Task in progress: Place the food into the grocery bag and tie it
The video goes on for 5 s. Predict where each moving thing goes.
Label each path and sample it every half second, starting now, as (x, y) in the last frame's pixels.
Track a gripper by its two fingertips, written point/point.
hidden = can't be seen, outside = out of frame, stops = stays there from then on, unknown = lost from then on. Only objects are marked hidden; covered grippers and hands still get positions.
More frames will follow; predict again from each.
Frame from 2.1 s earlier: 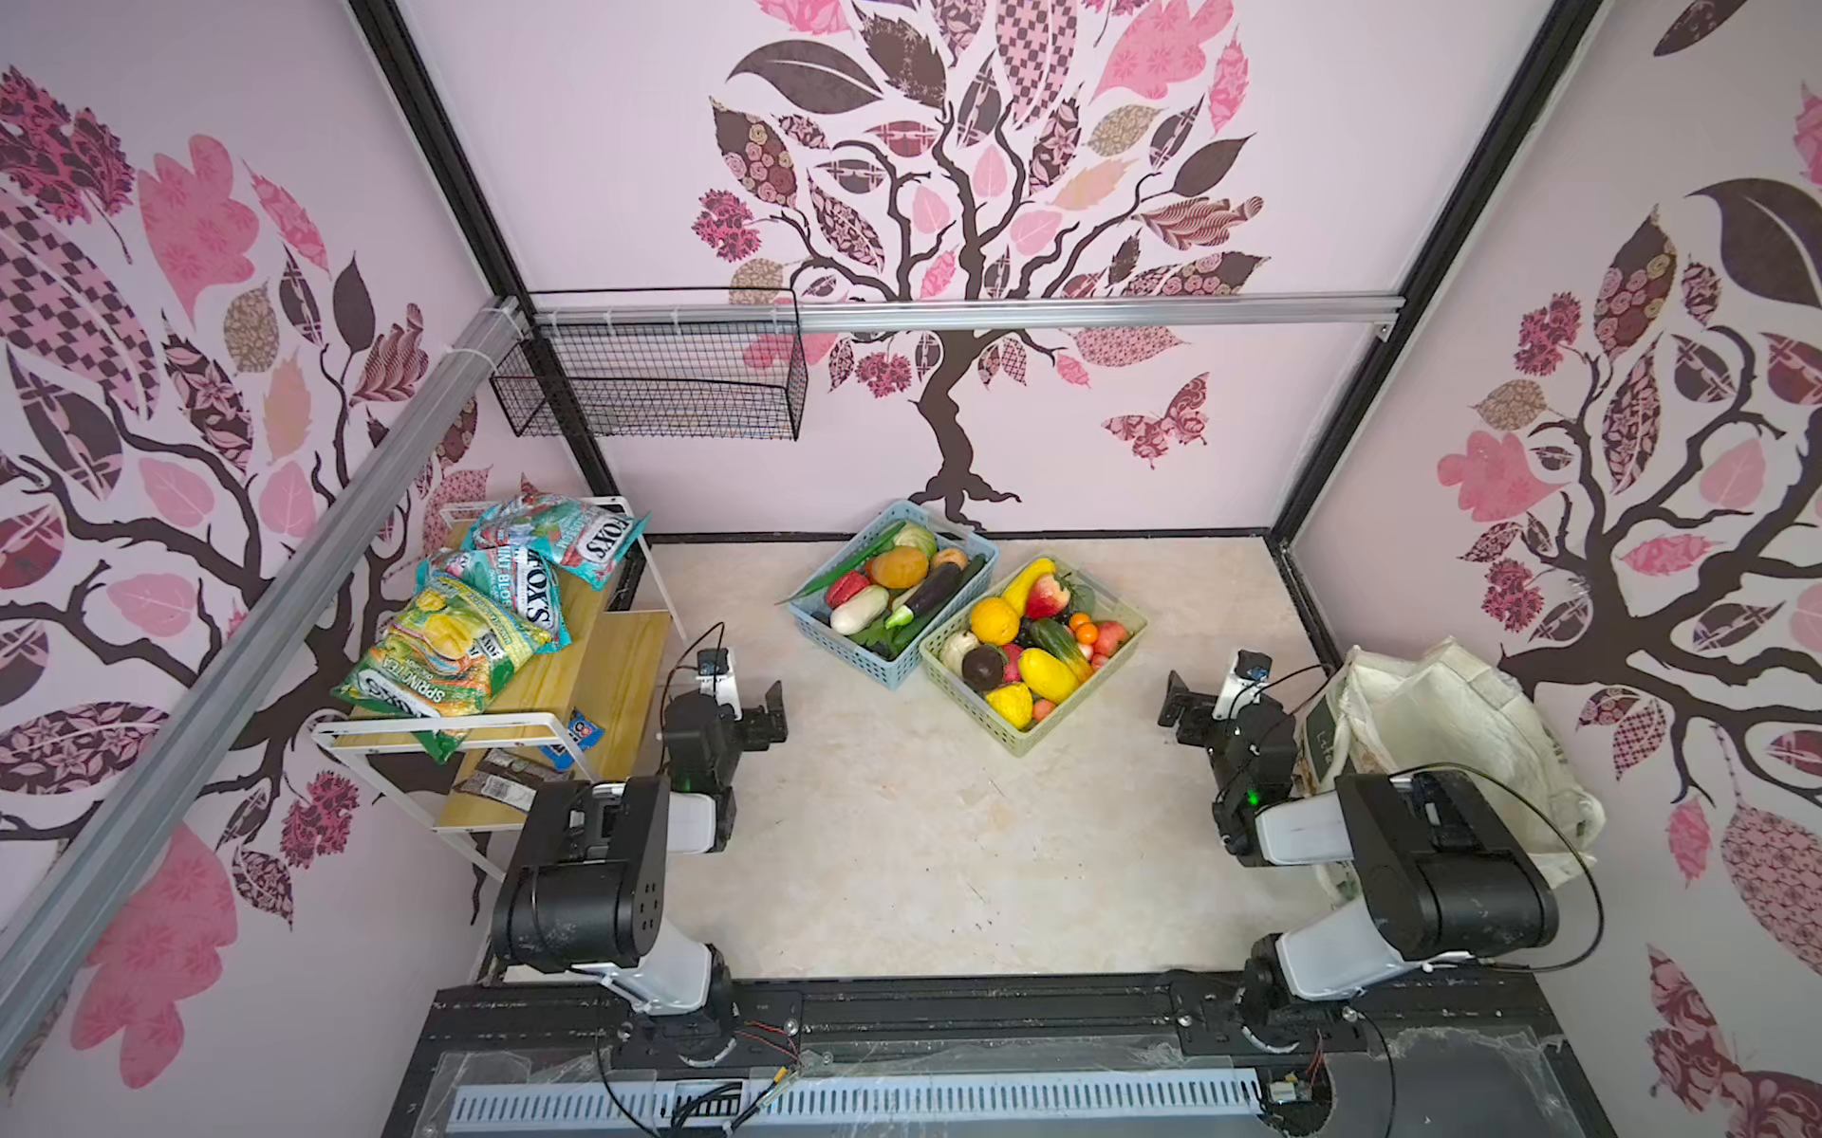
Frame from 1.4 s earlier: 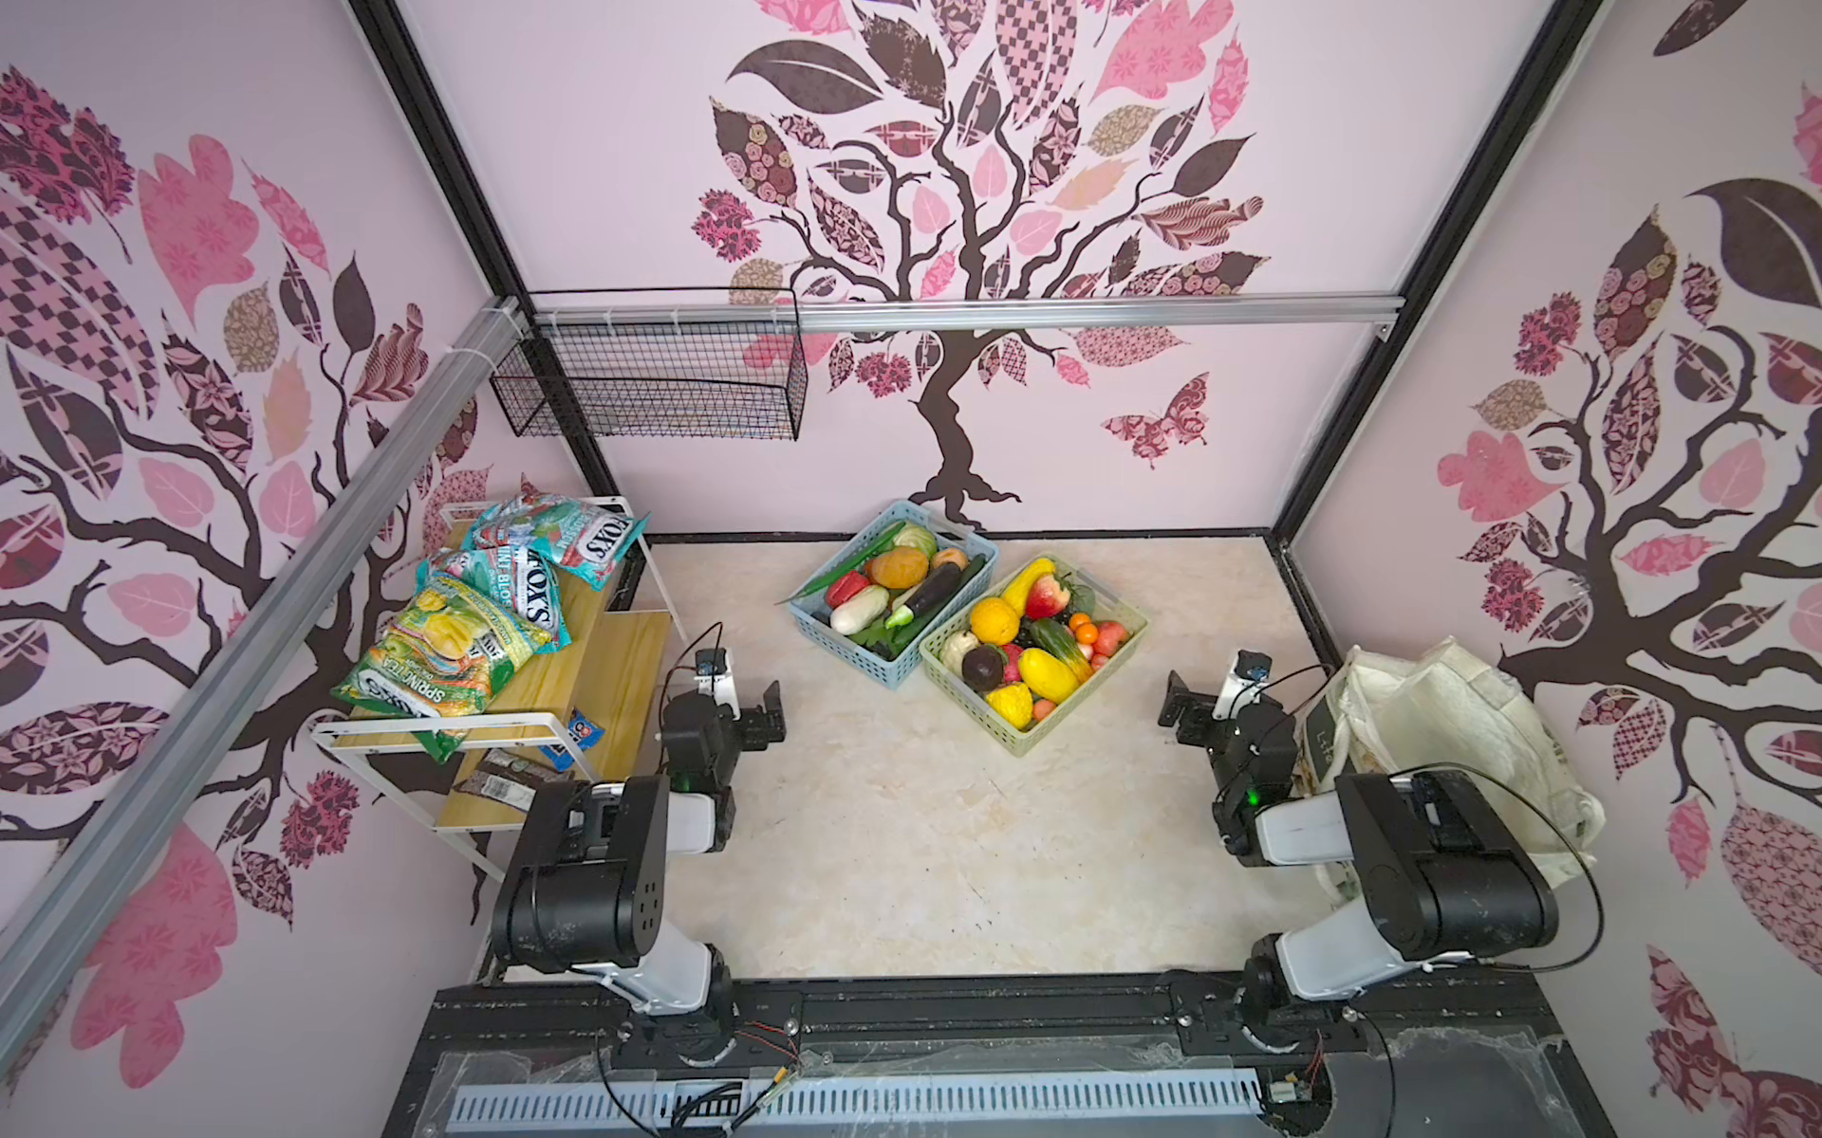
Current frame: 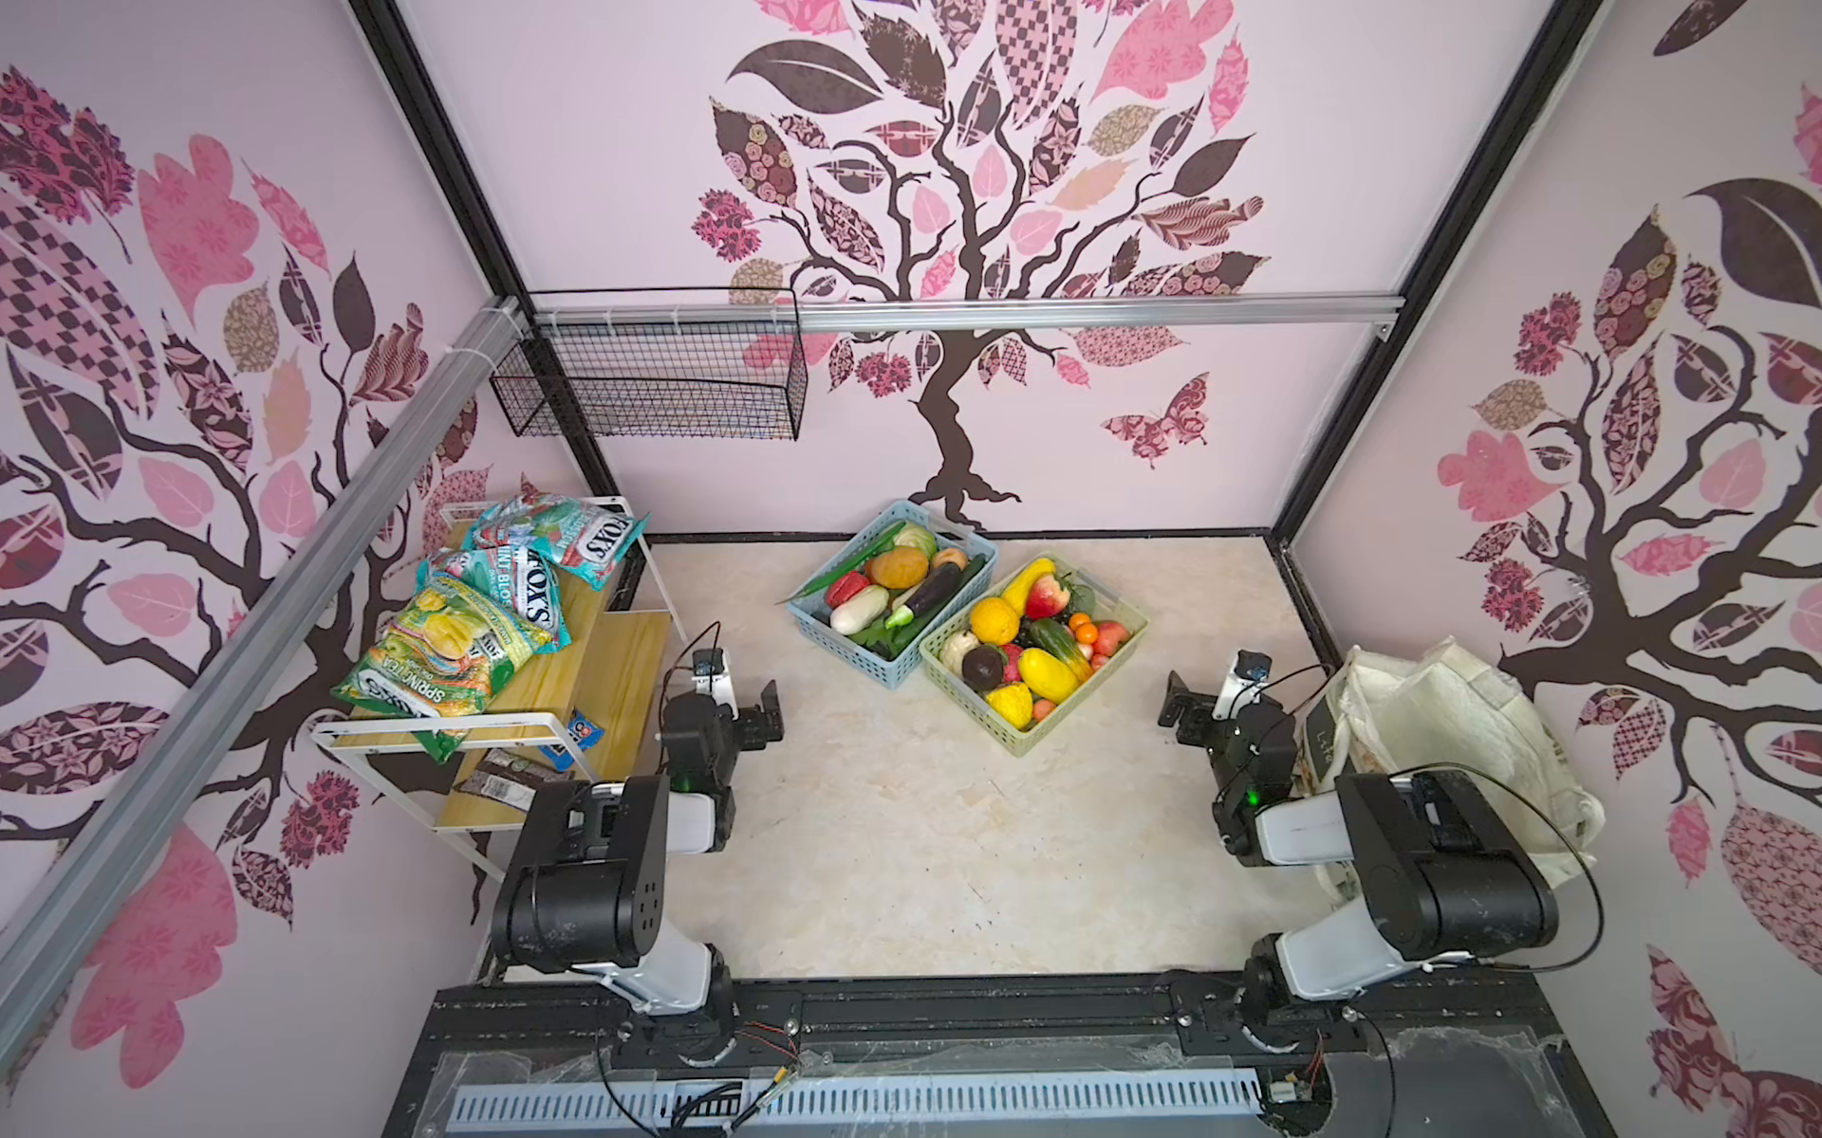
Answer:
cream printed tote bag: (1438, 791) (1438, 791) (1438, 791) (1438, 791) (1438, 791) (1438, 791) (1438, 791) (1438, 791) (1406, 757) (1250, 669) (1111, 682)
robot's left gripper: (707, 686)/(772, 683) (705, 687)/(770, 683) (683, 662)/(750, 649) (691, 675)/(757, 657) (751, 657)/(817, 651) (775, 651)/(840, 647) (812, 641)/(875, 640) (842, 630)/(904, 633) (845, 626)/(903, 627) (824, 639)/(886, 638) (745, 654)/(811, 635)
robot's right gripper: (1174, 675)/(1240, 685) (1174, 674)/(1240, 685) (1159, 648)/(1225, 655) (1126, 636)/(1188, 646) (1105, 622)/(1170, 627) (1208, 566)/(1290, 578) (1313, 655)/(1398, 673) (1318, 674)/(1385, 696) (1341, 678)/(1345, 679) (1235, 560)/(1239, 561) (1117, 584)/(1121, 583)

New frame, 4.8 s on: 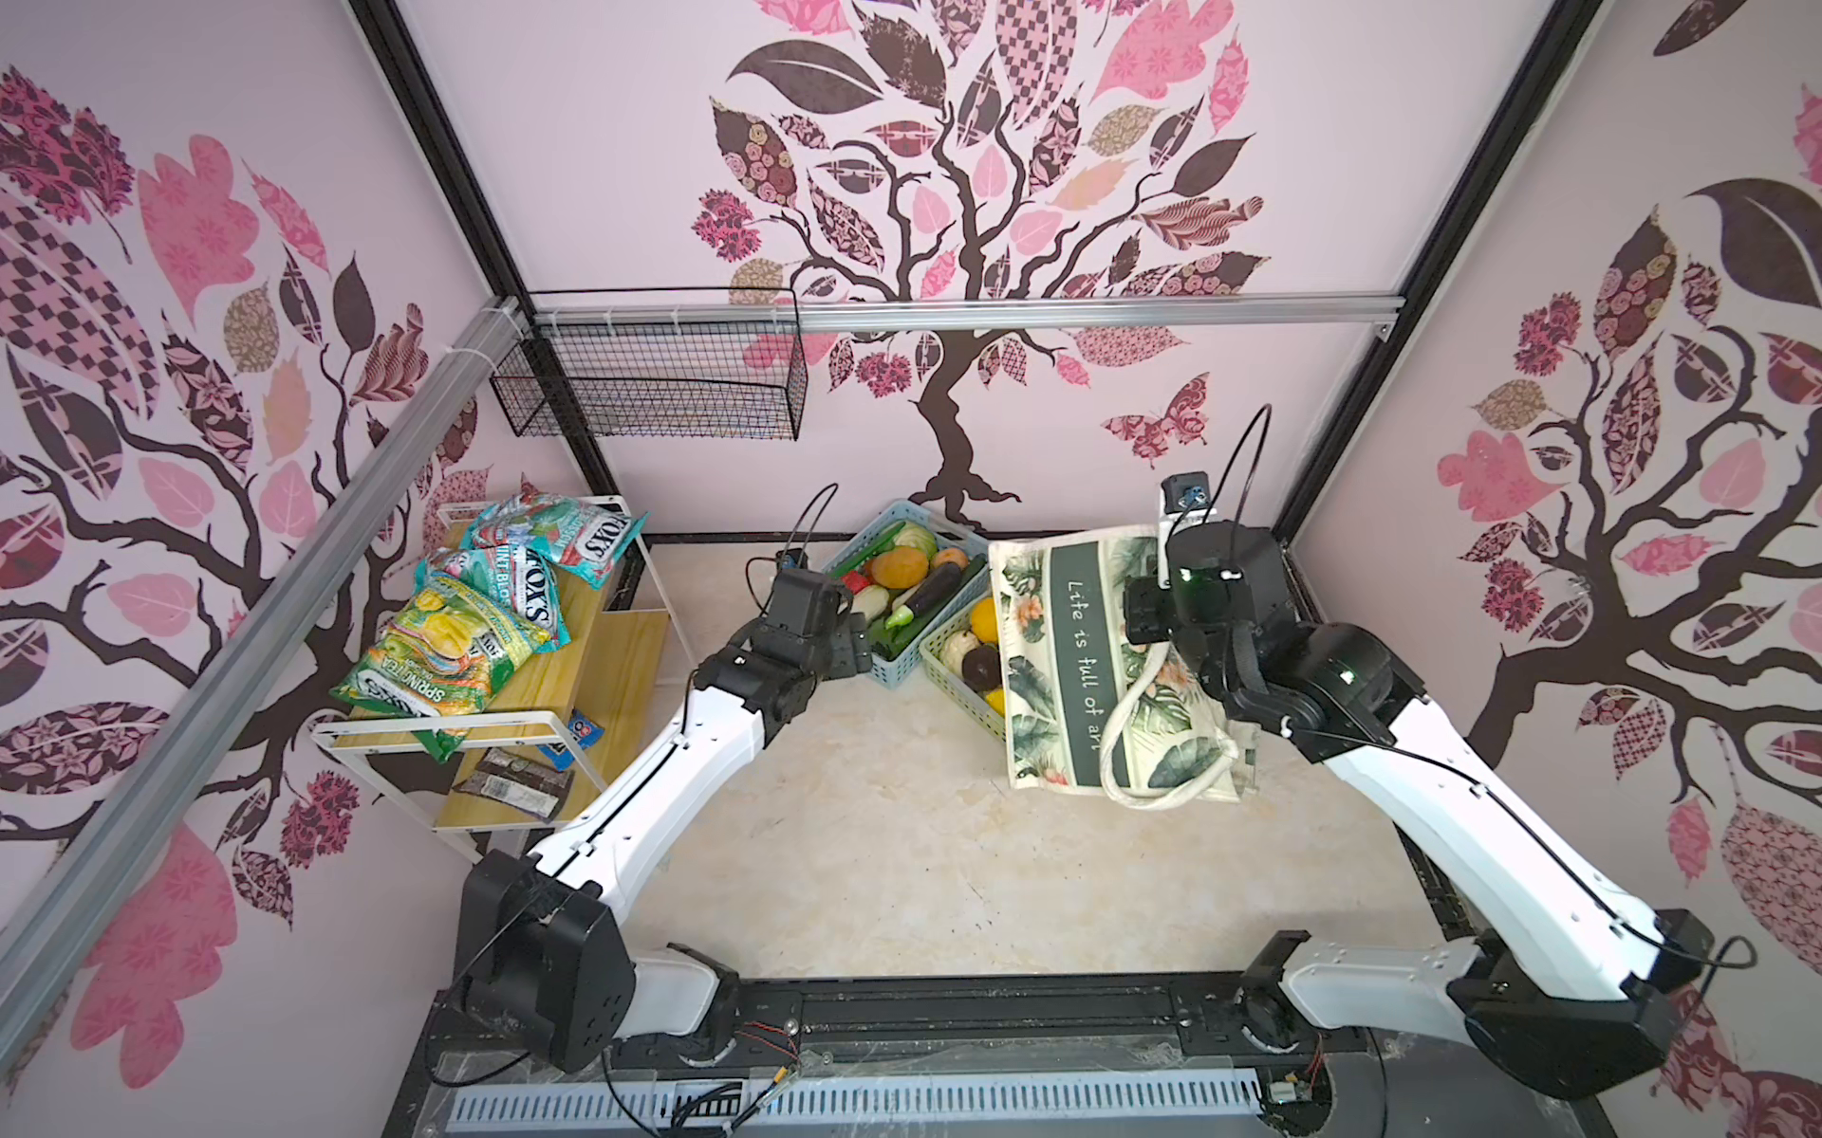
cream printed tote bag: (1133, 663) (1079, 711) (1019, 728) (898, 765) (903, 777) (939, 787) (958, 812) (961, 824) (972, 815) stops
robot's left gripper: (789, 640)/(854, 631) (720, 668)/(785, 644) (720, 675)/(785, 650) (718, 679)/(784, 653) (732, 680)/(793, 656) (810, 691)/(867, 674) (755, 688)/(814, 665) (741, 687)/(802, 664) (744, 679)/(804, 656) (755, 668)/(817, 650) (762, 668)/(824, 651)
robot's right gripper: (1152, 560)/(1156, 559) (1057, 626)/(1060, 624) (933, 711)/(936, 708) (861, 706)/(864, 703) (867, 677)/(871, 675) (922, 669)/(925, 666) (901, 706)/(904, 701) (854, 782)/(882, 742) (904, 715)/(963, 665) (1080, 709)/(1141, 701) (1068, 747)/(1115, 748)

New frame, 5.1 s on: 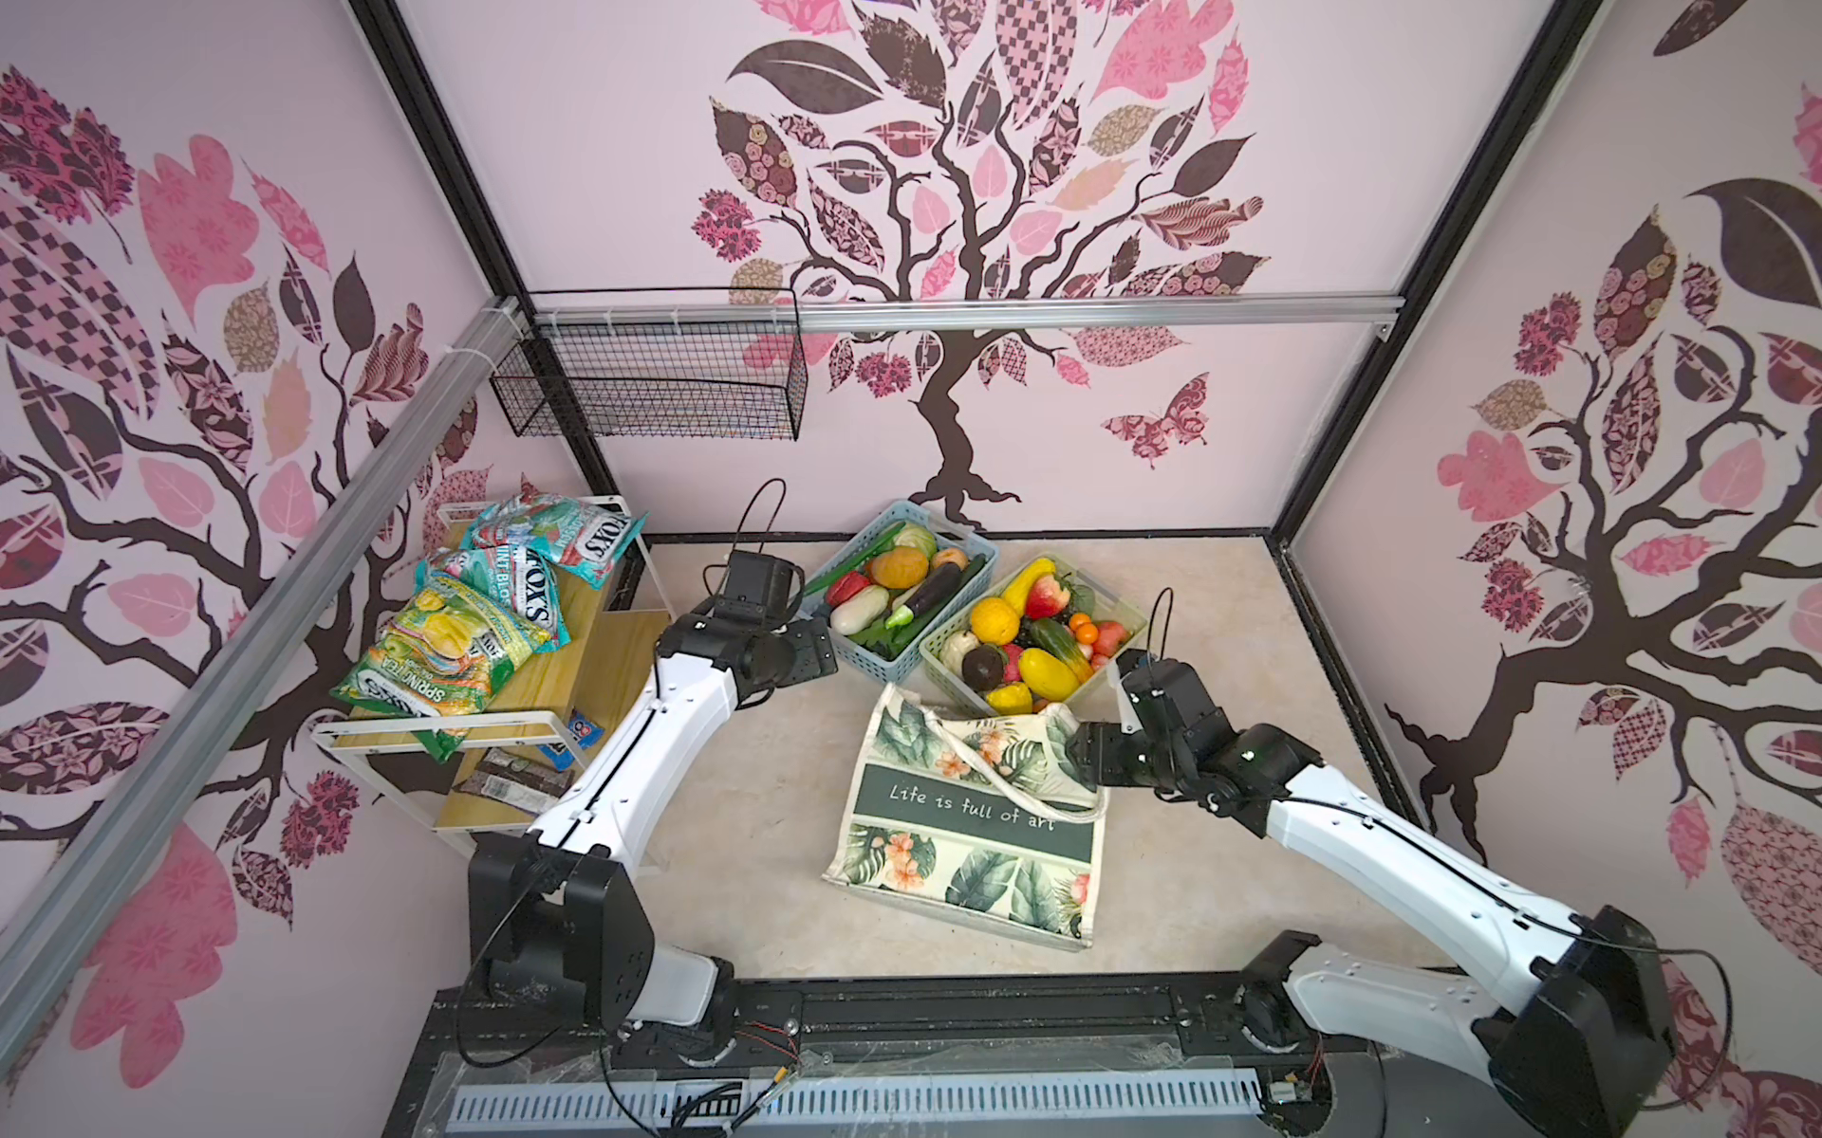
cream printed tote bag: (974, 814) (957, 814) (934, 785) (907, 743) (896, 757) stops
robot's left gripper: (762, 668)/(824, 651) (762, 668)/(824, 651) (730, 647)/(793, 625) (728, 633)/(792, 612) (729, 633)/(793, 611) (731, 631)/(794, 609) (732, 633)/(795, 611) (744, 639)/(807, 619) stops
robot's right gripper: (1068, 748)/(1113, 750) (1068, 738)/(1072, 738) (1025, 710)/(1028, 707) (1003, 680)/(1007, 677) (986, 750)/(1013, 721) (999, 733)/(1057, 696) (999, 742)/(1044, 700) (1032, 632)/(1082, 625) (1046, 602)/(1099, 610) (1040, 585)/(1091, 598) (1041, 573)/(1089, 590)

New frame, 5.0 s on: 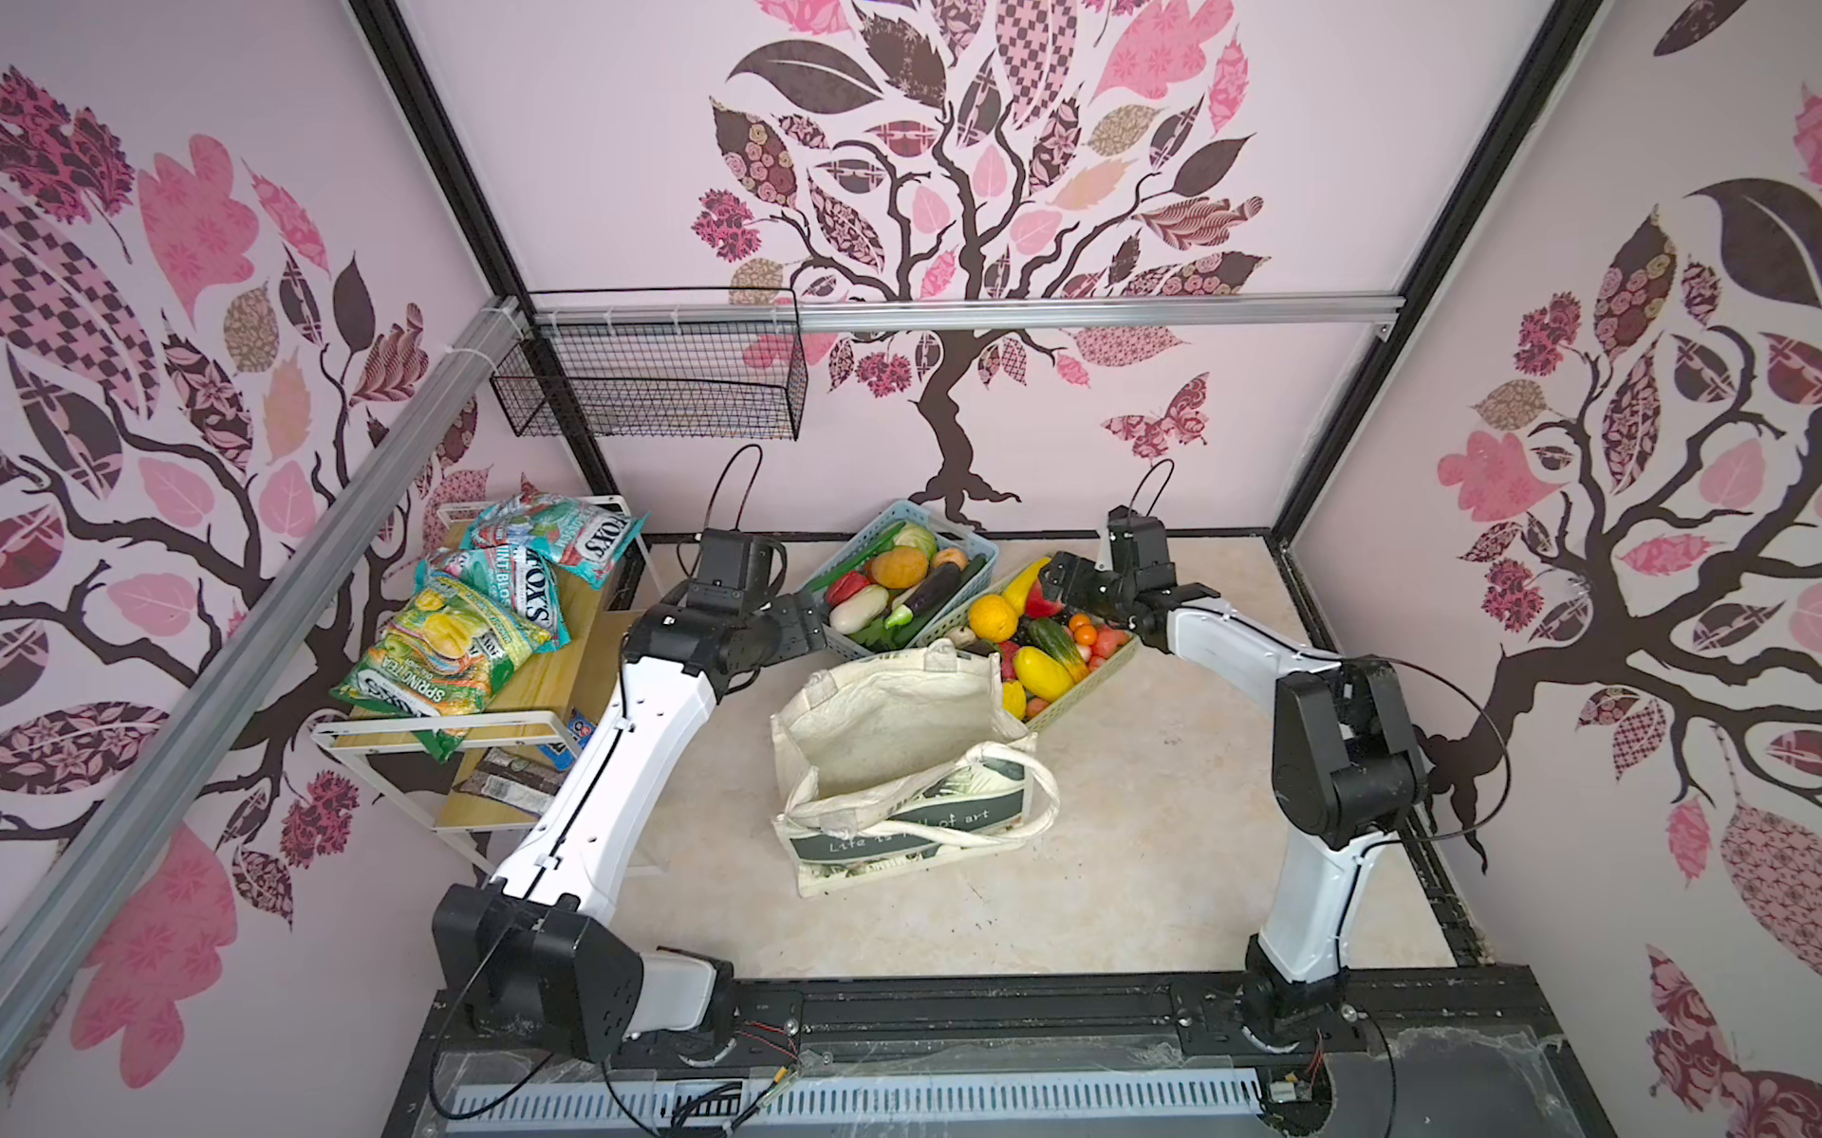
red-yellow apple: (1045, 597) (1043, 597) (1042, 597) (1044, 597) (1045, 572) (1009, 599) (964, 641) (928, 688) (888, 751) (888, 777) hidden
robot's right gripper: (1040, 572)/(1088, 589) (1026, 573)/(1066, 589) (1025, 579)/(1062, 593) (1030, 586)/(1060, 596) (1035, 561)/(1065, 568) (997, 546)/(1030, 545) (940, 622)/(973, 610) (906, 688)/(940, 669) (868, 757)/(900, 726) (871, 785)/(902, 750) (875, 819)/(904, 784)

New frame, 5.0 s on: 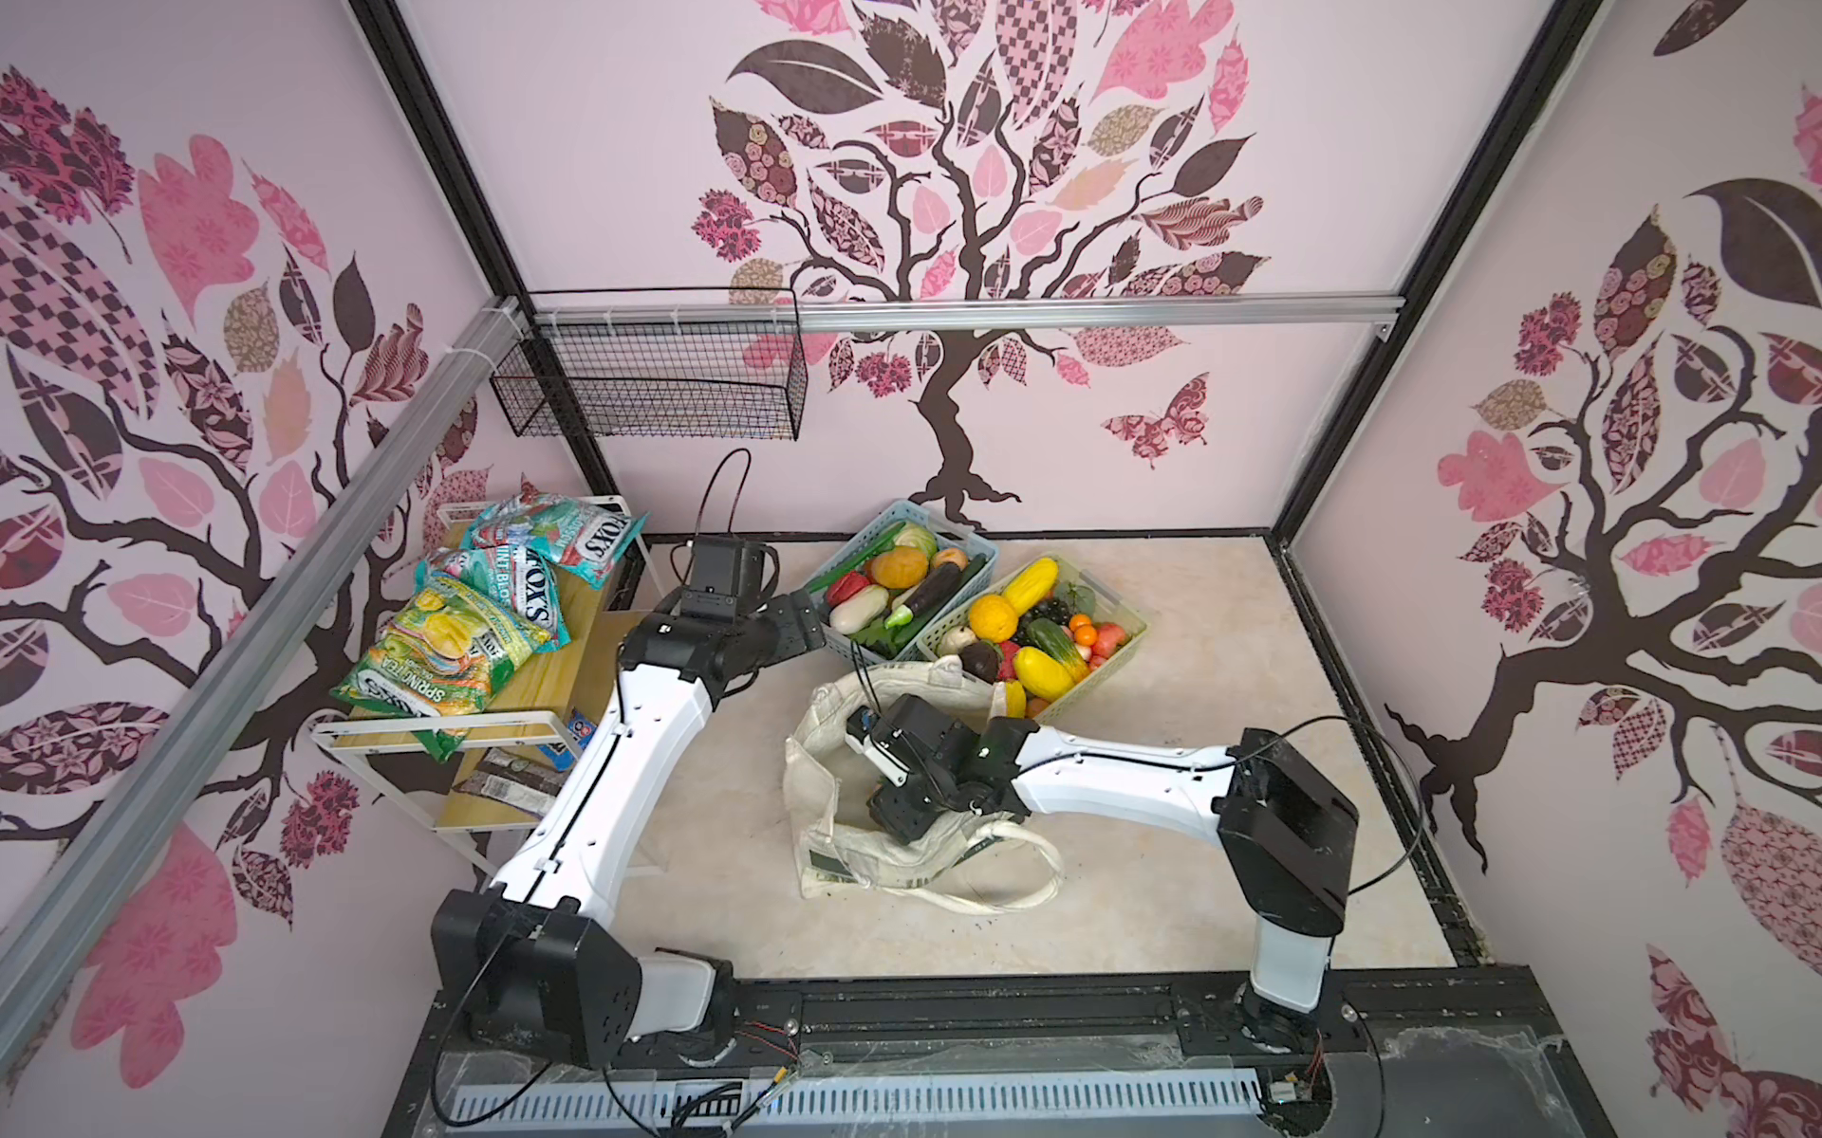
cream printed tote bag: (908, 780) (905, 788) (905, 787) (912, 783) (918, 780) (920, 780) (920, 780) (920, 778) (910, 766) (875, 741) (851, 737)
red-yellow apple: hidden hidden hidden hidden (911, 817) (911, 817) (911, 817) (911, 817) (901, 809) (864, 784) (843, 780)
robot's left gripper: (750, 641)/(813, 619) (750, 641)/(813, 619) (750, 645)/(813, 622) (748, 644)/(811, 621) (766, 649)/(831, 631) (799, 649)/(855, 648) (873, 659)/(929, 686) (885, 655)/(925, 676) (889, 662)/(893, 664) (812, 643)/(814, 643) (781, 651)/(783, 651)
robot's right gripper: (875, 819)/(904, 784) (875, 837)/(914, 794) (868, 789)/(919, 738) (923, 677)/(984, 636) (1022, 601)/(1087, 588) (1031, 630)/(1091, 628) (1029, 638)/(1088, 636) (1029, 638)/(1087, 636) (1024, 646)/(1080, 641) (1020, 656)/(1074, 651) (1008, 650)/(1056, 642)

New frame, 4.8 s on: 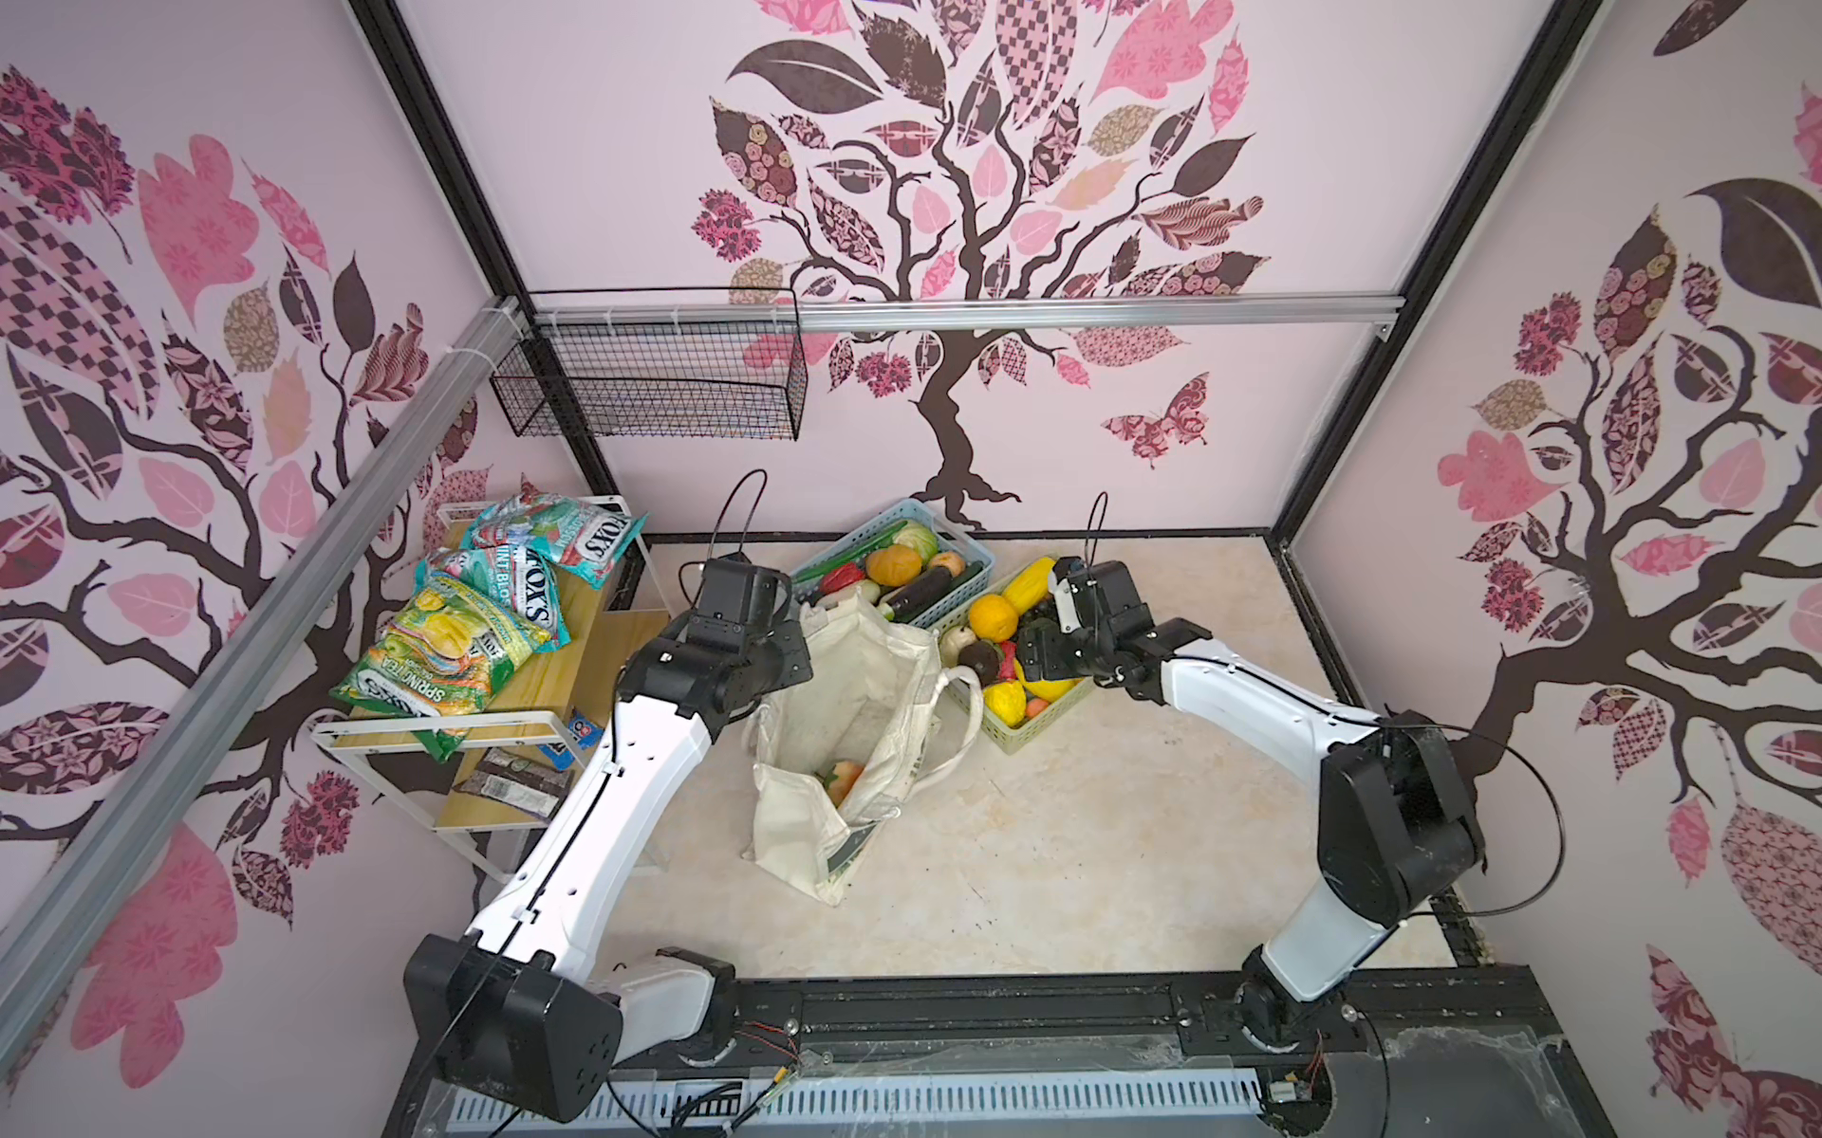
dark purple round fruit: (976, 663) (976, 663) (976, 663) (976, 663) (976, 663) (976, 663) (978, 658) (984, 641) (968, 605) (873, 643) (829, 740)
robot's right gripper: (1018, 651)/(1071, 644) (963, 628)/(1008, 616) (959, 643)/(1004, 632) (952, 651)/(999, 640) (951, 659)/(999, 644) (959, 664)/(1004, 648) (958, 667)/(997, 653) (970, 642)/(1009, 630) (967, 573)/(1011, 560) (850, 649)/(895, 616) (812, 739)/(854, 704)

